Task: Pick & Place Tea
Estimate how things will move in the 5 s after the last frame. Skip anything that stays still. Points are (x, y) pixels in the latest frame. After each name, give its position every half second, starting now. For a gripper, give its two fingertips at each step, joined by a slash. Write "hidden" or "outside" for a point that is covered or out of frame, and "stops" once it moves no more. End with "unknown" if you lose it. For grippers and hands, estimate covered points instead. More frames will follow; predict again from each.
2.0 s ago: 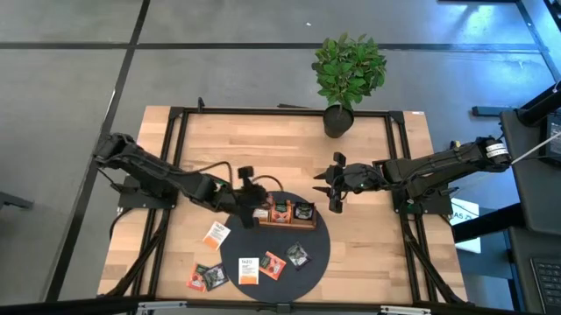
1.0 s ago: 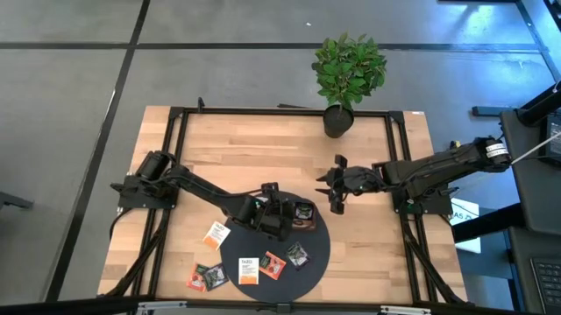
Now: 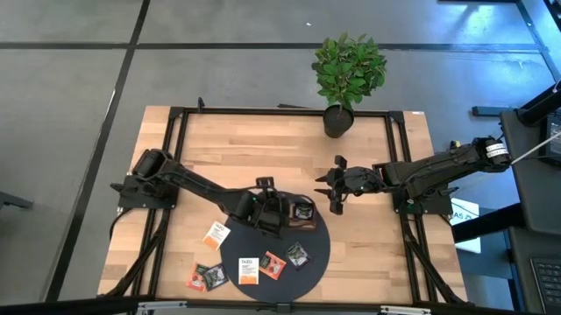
robot's left gripper: (280, 198)/(280, 204) (269, 191)/(271, 197) (263, 189)/(265, 194) (263, 190)/(265, 195) (263, 196)/(265, 202) (262, 208)/(263, 213) stops
robot's right gripper: (314, 190)/(315, 181) (312, 189)/(314, 181) (313, 190)/(314, 181) (312, 194)/(312, 186) (312, 226)/(308, 216) (296, 248)/(292, 239) (292, 252)/(288, 243) (295, 249)/(293, 245) (295, 247)/(295, 246) (294, 241)/(294, 241) (300, 258)/(298, 255)

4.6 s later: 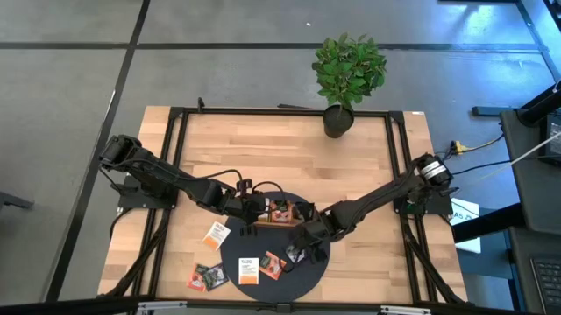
black tea packet: (297, 254) (297, 254) (297, 254) (297, 254) (297, 254) (296, 253) (299, 241) (303, 223) (304, 213) stops
robot's right gripper: (296, 238)/(296, 238) (298, 259)/(296, 255) (294, 257)/(292, 252) (289, 252)/(287, 236) (291, 253)/(290, 238) (293, 251)/(292, 244) (293, 247)/(292, 246) (298, 225)/(298, 224) (305, 209)/(305, 209) (304, 204)/(304, 203) (303, 208)/(305, 202)

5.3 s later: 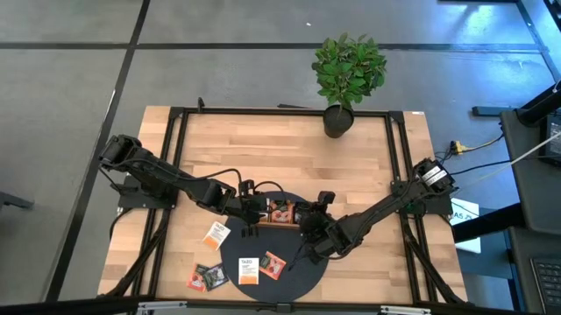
orange tea packet: (272, 265) (272, 265) (272, 265) (272, 265) (273, 266) (273, 266) (273, 266) (273, 263) (305, 225) (310, 212) (298, 199)
robot's left gripper: (265, 210)/(265, 215) (270, 222)/(270, 228) (273, 267)/(272, 273) (269, 271)/(269, 276) (270, 269)/(270, 275) (270, 269)/(270, 274) (270, 269)/(270, 274) (271, 276)/(270, 282) (278, 253)/(278, 259) (287, 217)/(286, 224) (284, 201)/(284, 206)
robot's right gripper: (302, 209)/(305, 202) (300, 238)/(300, 230) (287, 260)/(285, 251) (286, 264)/(287, 257) (285, 264)/(288, 258) (283, 270)/(286, 264) (284, 268)/(284, 267) (283, 263)/(283, 263) (313, 227)/(313, 227) (325, 212)/(325, 212) (311, 202)/(311, 202)

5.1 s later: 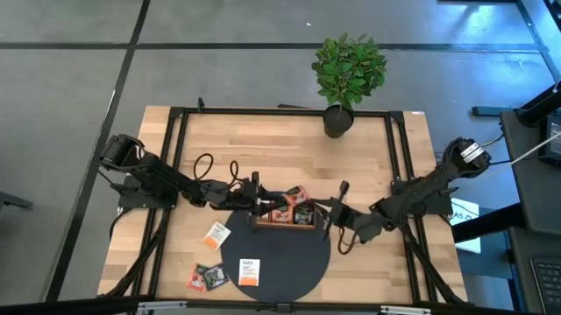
orange tea packet: (295, 196) (287, 193) (285, 194) (284, 197) (284, 204) (282, 208) stops
robot's left gripper: (284, 198)/(284, 204) (284, 198)/(284, 203) (284, 194)/(284, 197) (284, 197)/(284, 198) (284, 209)/(284, 209) (281, 217)/(281, 217) (281, 215)/(281, 216) (281, 215)/(281, 216) (274, 213)/(273, 215) (267, 217)/(267, 219) (267, 217)/(267, 219)
robot's right gripper: (307, 200)/(308, 200) (298, 196)/(298, 196) (295, 197)/(296, 197) (294, 203)/(294, 202) (303, 212)/(304, 200) (298, 213)/(298, 203) (291, 215)/(290, 207) (286, 211)/(286, 210) (286, 205)/(286, 205) (282, 208)/(282, 208) (282, 215)/(282, 215)

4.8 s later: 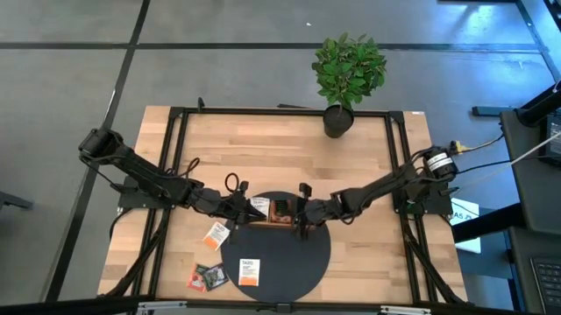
white Tazo tea packet: (249, 272) (249, 272) (249, 272) (249, 272) (249, 272) (249, 272) (249, 272) (249, 272) (257, 276) (261, 275) (259, 260)
robot's left gripper: (267, 218)/(267, 219) (267, 218)/(267, 219) (262, 231)/(262, 232) (255, 265)/(255, 267) (258, 270)/(257, 272) (256, 266)/(253, 275) (251, 260)/(250, 267) (250, 257)/(249, 264) (254, 262)/(253, 269) (255, 264)/(255, 267) (252, 262)/(252, 262)
robot's right gripper: (282, 213)/(282, 213) (282, 216)/(283, 214) (285, 209)/(286, 202) (285, 215)/(286, 208) stops

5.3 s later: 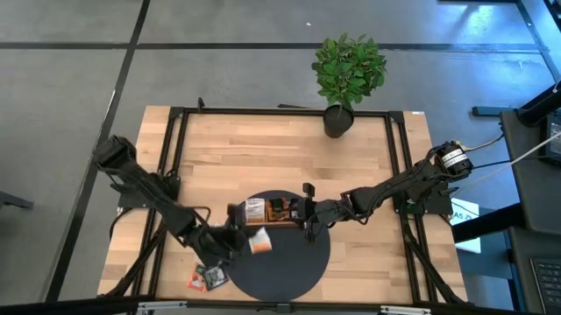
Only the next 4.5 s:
white Tazo tea packet: (259, 241) (257, 221) (256, 216) (255, 219) stops
robot's left gripper: (256, 236)/(256, 236) (257, 208)/(257, 208) (254, 217)/(254, 217) (255, 220)/(255, 220) (254, 224)/(253, 226) (255, 219)/(255, 222) (254, 220)/(255, 227) stops

